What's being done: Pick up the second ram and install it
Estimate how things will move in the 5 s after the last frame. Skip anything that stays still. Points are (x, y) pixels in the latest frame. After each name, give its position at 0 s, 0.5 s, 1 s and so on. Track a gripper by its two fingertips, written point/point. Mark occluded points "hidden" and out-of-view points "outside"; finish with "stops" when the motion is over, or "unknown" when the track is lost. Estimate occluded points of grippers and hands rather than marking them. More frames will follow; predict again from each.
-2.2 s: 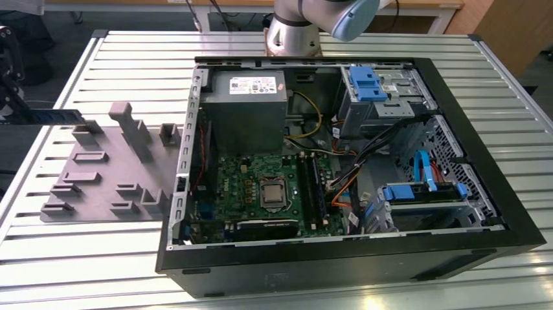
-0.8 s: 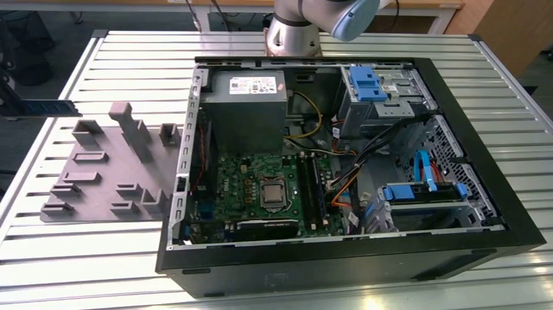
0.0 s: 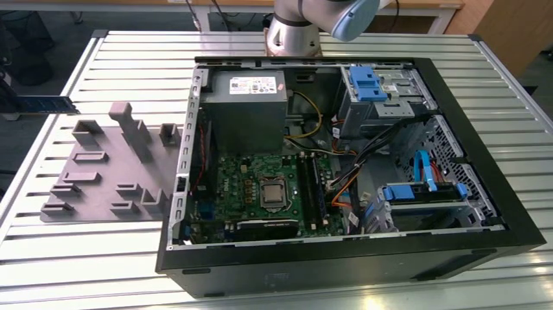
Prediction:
blue RAM stick: (15, 105) (16, 105) (17, 105) (18, 105) (20, 105) (21, 105) (23, 105) (25, 105) (27, 105) stops
gripper: (21, 114)/(20, 116) (22, 113)/(20, 116) (23, 113)/(22, 116) (26, 113)/(24, 116) (28, 113)/(26, 116) (29, 113)/(27, 116) (30, 113)/(29, 116) (32, 113)/(30, 116) (34, 113)/(32, 116) stops

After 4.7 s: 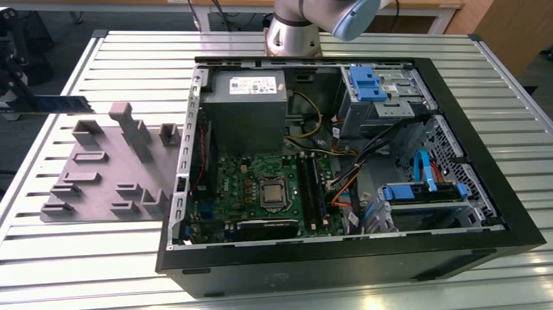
blue RAM stick: (29, 105) (32, 104) (34, 104) (36, 104) (38, 104) (40, 104) (43, 104) (44, 104) stops
gripper: (37, 113)/(35, 116) (39, 113)/(37, 115) (41, 113)/(39, 115) (43, 113)/(41, 115) (45, 113)/(43, 115) (47, 113)/(45, 115) (48, 113)/(47, 115) (50, 113)/(49, 115) stops

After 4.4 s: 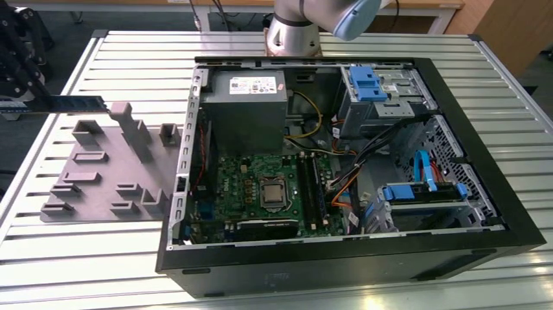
blue RAM stick: (46, 104) (47, 104) (49, 104) (50, 104) (52, 104) (54, 104) (57, 104) (60, 104) (63, 104) (66, 104) (70, 104)
gripper: (52, 113)/(51, 115) (53, 113)/(52, 115) (55, 113)/(53, 115) (56, 113)/(55, 115) (58, 113)/(57, 115) (60, 113)/(58, 115) (63, 113)/(62, 115) (67, 113)/(66, 115) (71, 113)/(70, 115) (73, 113)/(72, 115) (76, 113)/(74, 115)

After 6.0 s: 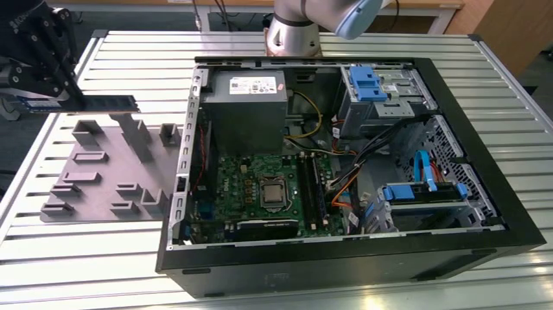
blue RAM stick: (78, 104) (82, 103) (86, 103) (90, 103) (95, 103) (99, 103) (104, 103) (108, 103) (112, 103) (117, 103) (121, 103)
gripper: (83, 113)/(82, 115) (87, 113)/(86, 115) (91, 113)/(90, 115) (95, 113)/(94, 115) (99, 112)/(98, 115) (103, 112)/(102, 115) (107, 112)/(106, 115) (112, 112)/(111, 114) (115, 112)/(114, 114) (119, 112)/(119, 114) (123, 112)/(123, 114)

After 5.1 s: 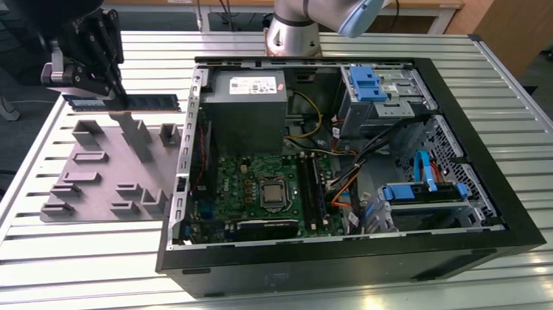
blue RAM stick: (122, 102) (126, 102) (130, 102) (135, 102) (140, 102) (144, 102) (149, 102) (154, 102) (161, 102) (169, 102) (176, 102)
gripper: (124, 112)/(124, 114) (129, 112)/(128, 114) (134, 112)/(133, 114) (138, 112)/(137, 114) (142, 112)/(142, 114) (146, 112)/(146, 114) (151, 112)/(150, 114) (154, 112)/(154, 114) (161, 112)/(161, 114) (170, 111)/(169, 114) (177, 111)/(176, 114)

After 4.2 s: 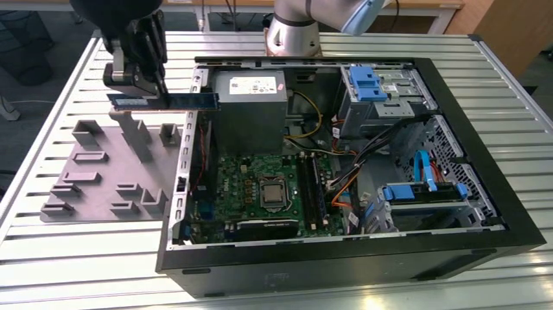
blue RAM stick: (164, 102) (172, 102) (177, 102) (179, 102) (181, 102) (186, 102) (190, 102) (194, 102) (202, 101) (208, 101) (218, 101)
gripper: (165, 112)/(164, 114) (173, 111)/(173, 114) (179, 111)/(178, 114) (180, 111)/(179, 113) (181, 111)/(180, 113) (183, 111)/(182, 113) (187, 111)/(187, 113) (194, 111)/(194, 113) (200, 111)/(200, 113) (207, 111)/(207, 113) (216, 111)/(215, 113)

